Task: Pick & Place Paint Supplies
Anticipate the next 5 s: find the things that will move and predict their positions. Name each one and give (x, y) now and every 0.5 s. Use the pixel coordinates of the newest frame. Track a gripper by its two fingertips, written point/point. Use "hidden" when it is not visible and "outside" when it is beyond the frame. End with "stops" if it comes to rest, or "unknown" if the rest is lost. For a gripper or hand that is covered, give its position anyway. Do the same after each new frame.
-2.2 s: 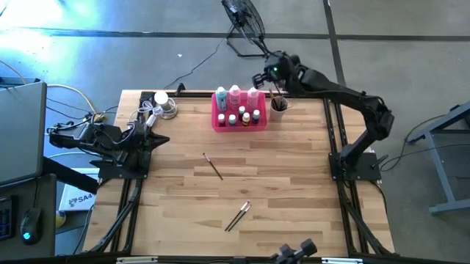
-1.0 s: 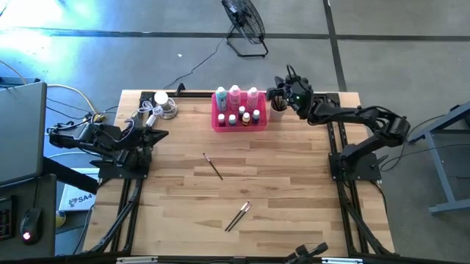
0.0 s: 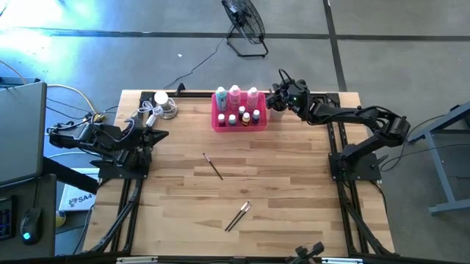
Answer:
robot's left gripper: (169, 133)/(169, 133) (169, 133)/(169, 133) (169, 132)/(169, 132) (165, 123)/(165, 123) (169, 133)/(169, 133) (170, 140)/(170, 140) (169, 136)/(169, 136) (173, 146)/(173, 146) (188, 167)/(188, 167) (206, 177)/(206, 177) (213, 177)/(213, 177)
robot's right gripper: (273, 85)/(274, 85) (274, 80)/(279, 77) (278, 74)/(283, 71) (271, 83)/(275, 81) (257, 108)/(259, 105) (246, 150)/(247, 146) (240, 156)/(241, 151) (236, 154)/(238, 149) (236, 145)/(238, 141) (236, 148)/(238, 144) (237, 154)/(238, 149)

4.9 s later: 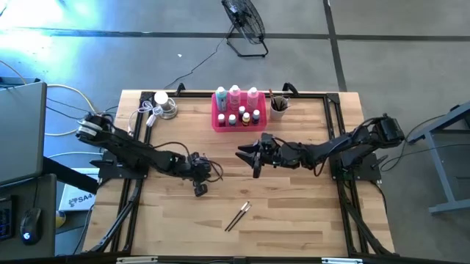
thin dark paintbrush: (213, 166) (217, 163) (221, 157) (224, 152) stops
robot's left gripper: (211, 177)/(211, 177) (219, 169)/(219, 169) (226, 163)/(226, 163) (204, 152)/(204, 152) (182, 137)/(182, 137) (174, 139)/(174, 139) (175, 136)/(175, 136) (175, 135)/(175, 135) (174, 133)/(174, 133) stops
robot's right gripper: (236, 153)/(238, 148) (237, 154)/(238, 149) (237, 153)/(238, 149) (238, 162)/(240, 159) (237, 152)/(238, 150) (237, 138)/(237, 138) (229, 137)/(229, 137) (225, 137)/(225, 137) stops

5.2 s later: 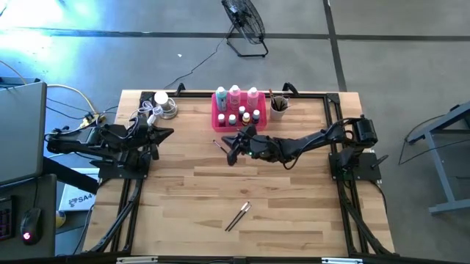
robot's right gripper: (222, 138)/(222, 138) (213, 141)/(213, 141) (210, 143)/(210, 143) (210, 147)/(210, 147) (205, 141)/(205, 141) (212, 140)/(212, 140) (211, 140)/(211, 140) (211, 143)/(213, 140) (211, 141)/(214, 138) (212, 143)/(215, 140) (213, 146)/(216, 143)

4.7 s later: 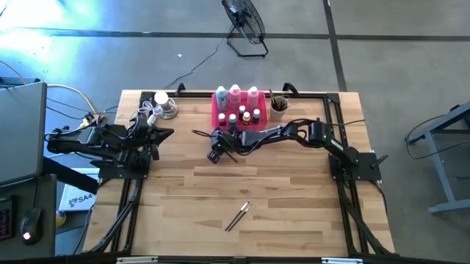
thin dark paintbrush: (225, 152) (225, 152) (225, 158) (224, 165) (224, 168) (225, 169) (228, 168) (231, 166) stops
robot's right gripper: (213, 145)/(215, 142) (213, 146)/(215, 144) (212, 153)/(212, 153) (211, 163)/(211, 162) (210, 164)/(210, 164) (211, 164)/(211, 164) (216, 163)/(216, 163) stops

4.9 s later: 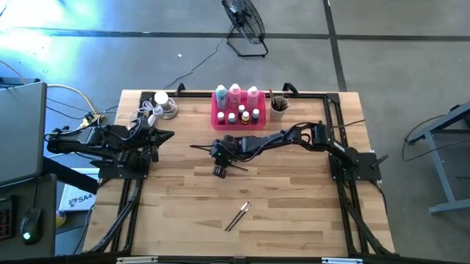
thin dark paintbrush: (232, 166) (232, 164) (231, 151) (246, 122) hidden hidden (292, 128) hidden hidden (278, 101) (278, 102)
robot's left gripper: (174, 133)/(174, 133) (174, 133)/(174, 133) (174, 133)/(174, 133) (174, 133)/(174, 133) (174, 133)/(174, 133) (173, 131)/(173, 131) (173, 129)/(173, 129) (171, 125)/(171, 125) (171, 126)/(171, 126) (171, 126)/(171, 126) (170, 122)/(170, 122)
robot's right gripper: (215, 162)/(217, 160) (217, 162)/(217, 162) (213, 147)/(213, 147) (229, 92)/(229, 92) (279, 73)/(279, 73) (307, 97)/(307, 97) (300, 105)/(300, 105) (278, 89)/(278, 89) (270, 75)/(270, 75) (271, 74)/(271, 74) (275, 76)/(275, 76)

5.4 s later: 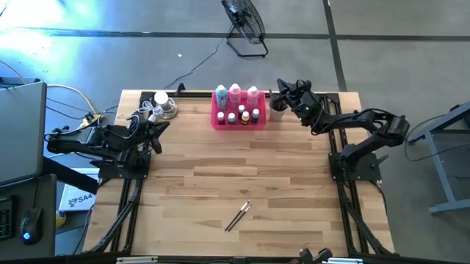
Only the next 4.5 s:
robot's right gripper: (277, 80)/(277, 80) (276, 84)/(276, 84) (273, 85)/(273, 85) (278, 77)/(283, 74) (282, 83)/(285, 78) (281, 105)/(280, 99) (280, 116)/(279, 112) (281, 113)/(280, 109) (281, 116)/(280, 112) (281, 112)/(281, 108)

